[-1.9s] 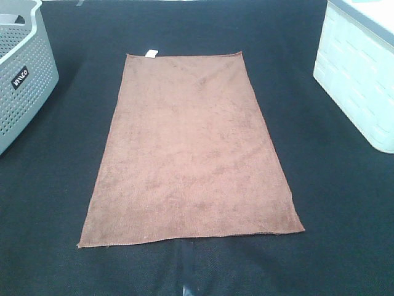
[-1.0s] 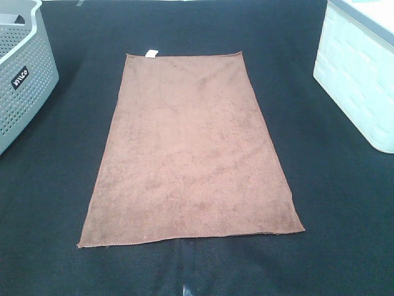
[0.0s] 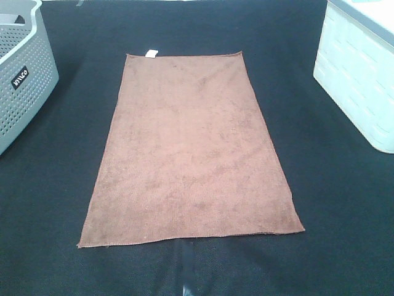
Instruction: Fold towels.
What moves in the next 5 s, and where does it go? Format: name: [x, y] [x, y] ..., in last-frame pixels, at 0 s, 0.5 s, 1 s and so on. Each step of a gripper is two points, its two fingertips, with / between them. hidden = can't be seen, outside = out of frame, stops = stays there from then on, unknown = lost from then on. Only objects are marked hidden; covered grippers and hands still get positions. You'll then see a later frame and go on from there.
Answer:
left gripper: outside outside outside outside outside outside outside outside [94, 202]/[65, 223] [118, 198]/[91, 217] [115, 207]/[107, 215]
right gripper: outside outside outside outside outside outside outside outside [294, 197]/[333, 210] [272, 201]/[306, 212] [276, 202]/[285, 208]

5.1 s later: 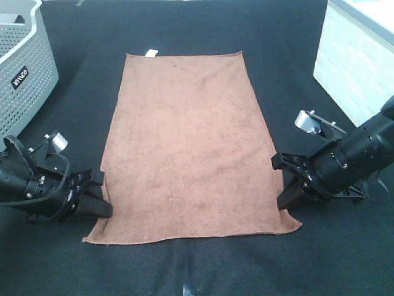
brown towel: [189, 155] [188, 157] [187, 179] [186, 197] [184, 177] [183, 134] [183, 110] [183, 106] [183, 111] stops
left gripper: [112, 210]/[110, 215] [100, 210]/[98, 216] [84, 246]/[80, 253] [69, 275]/[65, 283] [85, 201]/[82, 207] [100, 115]/[98, 120] [116, 63]/[114, 67] [127, 54]/[124, 58] [131, 67]/[122, 72] [137, 65]/[113, 76] [134, 82]/[108, 97]
right gripper: [278, 203]/[281, 207] [281, 195]/[284, 200] [294, 232]/[297, 239] [305, 264]/[309, 273] [299, 214]/[302, 221] [269, 113]/[272, 117] [254, 59]/[257, 63] [245, 60]/[248, 63] [242, 72]/[250, 75] [242, 71]/[271, 74] [245, 82]/[275, 89]

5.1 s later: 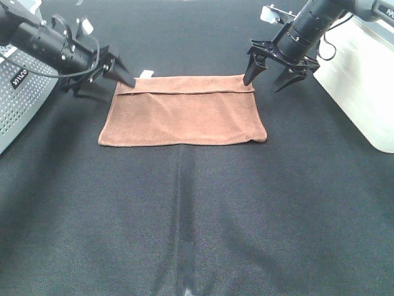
left gripper: [134, 84]/[107, 99] [118, 113]/[87, 128] [114, 119]/[83, 134] [128, 130]/[102, 140] [121, 142]/[119, 145] [116, 127]/[114, 130] [112, 112]/[110, 115] [110, 100]/[107, 103] [119, 98]/[113, 102] [133, 92]/[102, 106] [135, 98]/[103, 113]
right gripper: [246, 83]/[275, 91] [250, 108]/[281, 119] [246, 128]/[276, 137] [241, 127]/[267, 134] [248, 133]/[251, 134] [249, 118]/[252, 120] [250, 104]/[253, 106] [250, 94]/[253, 96] [247, 97]/[252, 99] [244, 89]/[269, 96] [244, 86]/[273, 94]

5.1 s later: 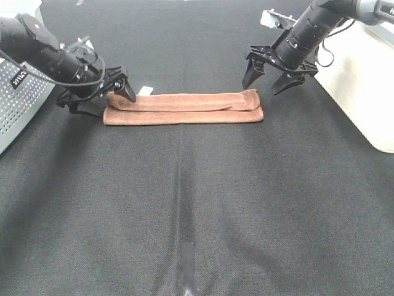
brown towel: [183, 109] [184, 109] [175, 105] [162, 101] [187, 103] [194, 105] stops
left gripper: [135, 100]/[103, 115] [131, 107]/[120, 111] [117, 95]/[114, 97] [108, 70]/[105, 73] [184, 79]/[180, 83] [220, 66]/[184, 86] [188, 28]/[155, 54] [155, 8]/[134, 33] [155, 13]/[131, 38] [155, 14]/[131, 38] outside
right gripper: [244, 86]/[273, 94] [244, 86]/[273, 94] [245, 79]/[275, 86] [248, 67]/[278, 75] [249, 68]/[279, 76] [246, 68]/[277, 78] [213, 55]/[240, 71] [180, 63]/[204, 80] [193, 89]/[219, 102] [214, 99]/[240, 110] outside

